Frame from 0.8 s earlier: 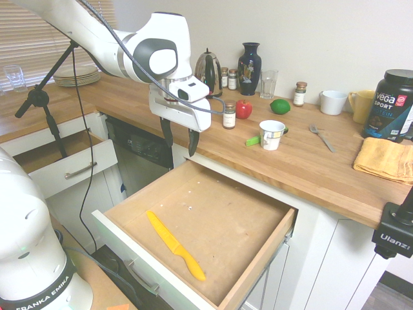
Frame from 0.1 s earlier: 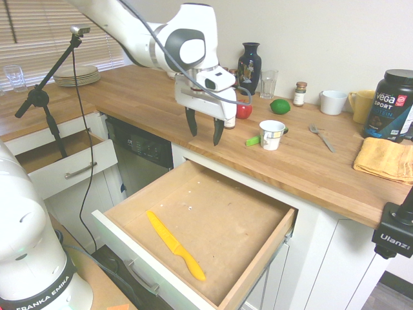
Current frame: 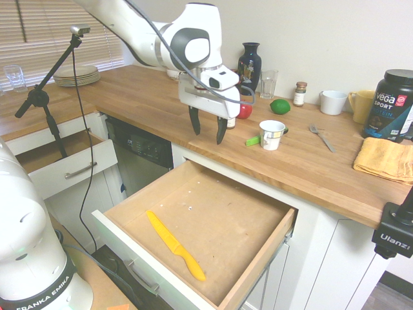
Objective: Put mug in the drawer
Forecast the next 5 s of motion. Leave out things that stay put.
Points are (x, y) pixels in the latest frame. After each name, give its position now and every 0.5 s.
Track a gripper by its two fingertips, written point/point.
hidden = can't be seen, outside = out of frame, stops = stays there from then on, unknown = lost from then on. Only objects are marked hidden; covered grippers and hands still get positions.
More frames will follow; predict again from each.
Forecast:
white patterned mug: (271, 135) (271, 135) (271, 135) (271, 135) (271, 135) (271, 135) (271, 135) (268, 134) (268, 134) (269, 131) (272, 124)
gripper: (228, 136)/(209, 128) (256, 116)/(236, 109) (273, 117)/(254, 110) (274, 129)/(255, 122) (269, 137)/(251, 130) (268, 139)/(250, 131) (266, 138)/(252, 132) (262, 137)/(256, 134) (260, 135)/(258, 134) (262, 131)/(260, 130) (265, 127)/(263, 126)

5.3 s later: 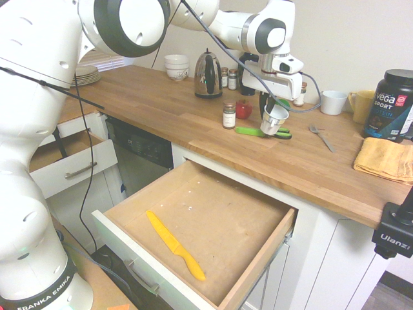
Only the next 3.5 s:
white patterned mug: (274, 119) (268, 109) (248, 118) (221, 142) (208, 166) (203, 190) (201, 206) (201, 210)
gripper: (266, 117)/(266, 117) (262, 105)/(262, 105) (239, 114)/(239, 114) (211, 143)/(211, 143) (199, 164)/(199, 164) (196, 188)/(196, 188) (196, 203)/(196, 203) (195, 208)/(195, 208)

